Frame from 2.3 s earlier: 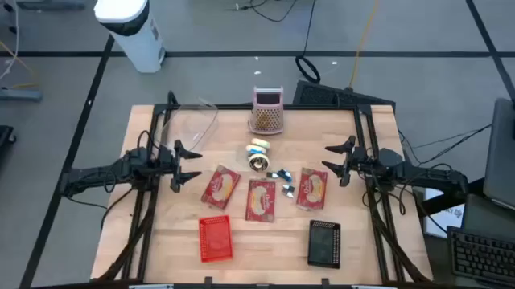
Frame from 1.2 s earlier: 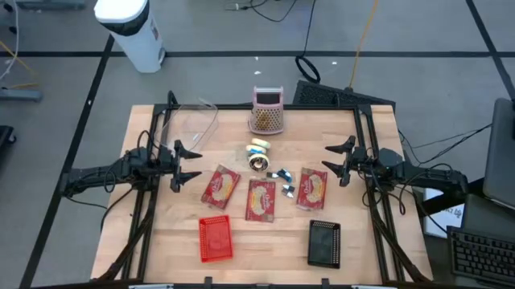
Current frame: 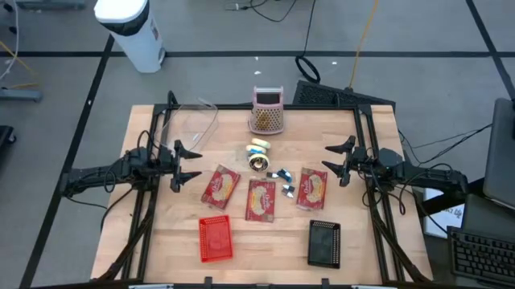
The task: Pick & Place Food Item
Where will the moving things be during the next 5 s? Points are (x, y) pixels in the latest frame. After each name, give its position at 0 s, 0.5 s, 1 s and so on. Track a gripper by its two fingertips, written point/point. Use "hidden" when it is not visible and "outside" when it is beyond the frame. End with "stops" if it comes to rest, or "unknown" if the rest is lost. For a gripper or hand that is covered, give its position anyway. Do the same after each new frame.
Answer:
robot's right gripper: (320, 165)/(323, 152) (320, 165)/(323, 152) (320, 165)/(323, 152) (320, 165)/(323, 152) (320, 165)/(323, 152) (320, 165)/(323, 152) (325, 156)/(324, 149) (324, 155)/(323, 150) (324, 174)/(332, 171) (318, 177)/(326, 175) (321, 177)/(327, 176)

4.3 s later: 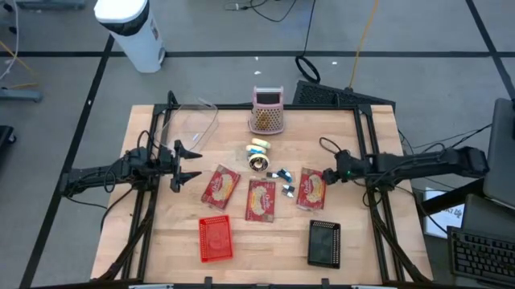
red snack packet: (311, 189) (311, 189) (309, 188) (302, 179) (301, 166) (299, 162) (289, 161) (281, 163) (279, 164) (273, 157) (237, 126)
robot's left gripper: (203, 157)/(202, 173) (203, 157)/(202, 173) (203, 157)/(202, 173) (201, 151)/(202, 167) (198, 148)/(197, 163) (196, 142)/(195, 153) (222, 146)/(224, 157) (262, 149)/(265, 163) (269, 152)/(272, 165) (268, 152)/(268, 153) (223, 119)/(223, 119)
robot's right gripper: (320, 177)/(329, 175) (319, 177)/(327, 176) (320, 175)/(321, 174) (307, 159)/(307, 159) (310, 149)/(310, 149) (308, 148)/(308, 148) (295, 148)/(295, 148) (284, 152)/(284, 152) stops

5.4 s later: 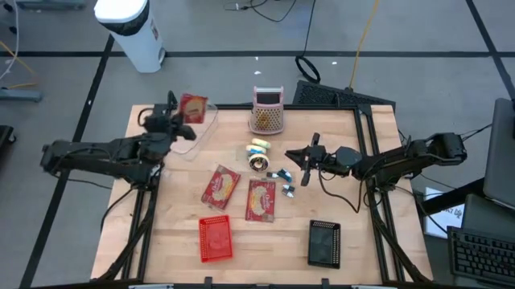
red snack packet: (192, 108) (184, 118) (182, 127) (184, 129) (188, 128) (193, 126) (186, 127) (184, 131) (190, 136) stops
robot's left gripper: (181, 112)/(182, 112) (177, 123)/(177, 123) (175, 125)/(178, 123) (180, 127)/(186, 122) (181, 124)/(189, 121) (188, 123)/(188, 123) (184, 121)/(184, 121) (185, 118)/(185, 118) (194, 122)/(195, 122) (187, 116)/(196, 123) (201, 97)/(211, 107)

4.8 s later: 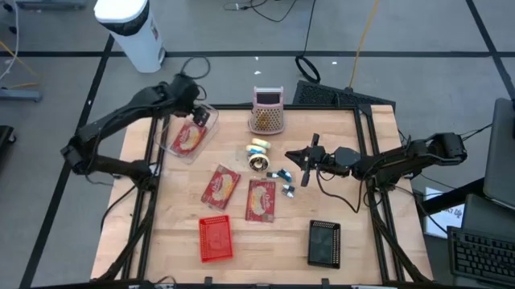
small silver and blue wrapped candy: (286, 175) (286, 175) (286, 175) (285, 175) (284, 175) (281, 172) (275, 168) (274, 167) (274, 168) (273, 166) (246, 197)
robot's left gripper: (191, 104)/(203, 112) (206, 112)/(214, 124) (212, 125)/(219, 134) (218, 126)/(226, 136) (221, 128)/(229, 138) (237, 135)/(242, 144) (257, 153)/(259, 167) (273, 159)/(274, 174) (274, 161)/(275, 172) (274, 164)/(274, 168) (248, 189)/(247, 193)
robot's right gripper: (285, 154)/(285, 153) (283, 173)/(283, 172) (284, 173)/(286, 165) (285, 174)/(288, 167) (286, 173)/(287, 169) (283, 166)/(284, 162) (275, 166)/(276, 162) (274, 169)/(274, 165) (274, 171)/(274, 167) (274, 171)/(274, 166) (281, 172)/(281, 164)

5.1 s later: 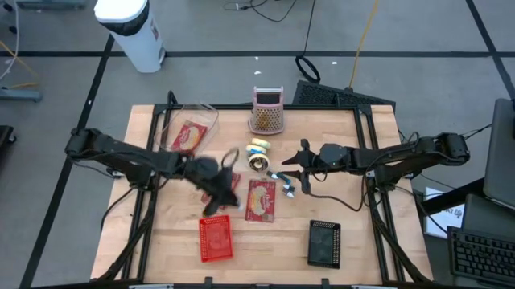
red snack packet: (261, 201) (261, 201) (261, 201) (261, 201) (261, 200) (263, 197) (264, 196) (267, 191) (271, 186) (274, 181) (271, 185)
small silver and blue wrapped candy: (239, 205) (219, 238) stops
robot's left gripper: (238, 204)/(237, 208) (219, 236)/(219, 240) (215, 232)/(216, 238) (219, 224)/(220, 236) (228, 214)/(230, 225) (229, 212)/(230, 225) (229, 212)/(230, 225) (231, 208)/(233, 221) (249, 187)/(252, 200) (257, 163)/(261, 175) (259, 164)/(262, 176)
robot's right gripper: (281, 172)/(281, 164) (281, 171)/(281, 164) (281, 172)/(281, 164) (276, 194)/(275, 185) (266, 195)/(264, 183) (271, 188)/(271, 179) (272, 185)/(272, 182) (268, 178)/(268, 178) (275, 168)/(275, 168) (277, 173)/(277, 173) (272, 177)/(272, 177)

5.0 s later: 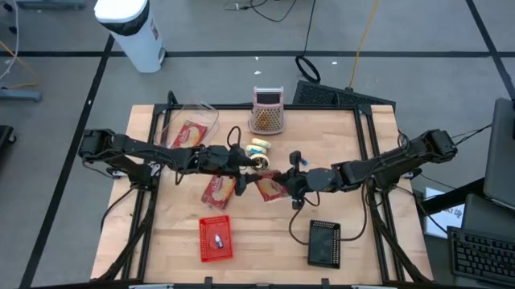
red snack packet: (271, 185) (271, 185) (269, 181) (267, 178) (265, 175) (264, 175) (262, 175) (266, 159) (266, 159) (250, 147) (207, 125)
robot's left gripper: (259, 164)/(262, 176) (261, 175)/(261, 177) (256, 171)/(256, 172) (251, 170)/(251, 170) (250, 169)/(250, 170) (250, 168)/(250, 171) (237, 147)/(237, 155) (250, 152)/(249, 162) (257, 144)/(257, 154) (252, 145)/(252, 146) (196, 108)/(196, 108)
robot's right gripper: (272, 177)/(272, 177) (271, 177)/(271, 177) (285, 160)/(286, 157) (282, 188)/(282, 174) (273, 185)/(272, 176) (272, 178)/(272, 178) (271, 176)/(271, 176) (274, 163)/(274, 163) (273, 164)/(273, 164) (272, 168)/(272, 163) (271, 172)/(271, 167)

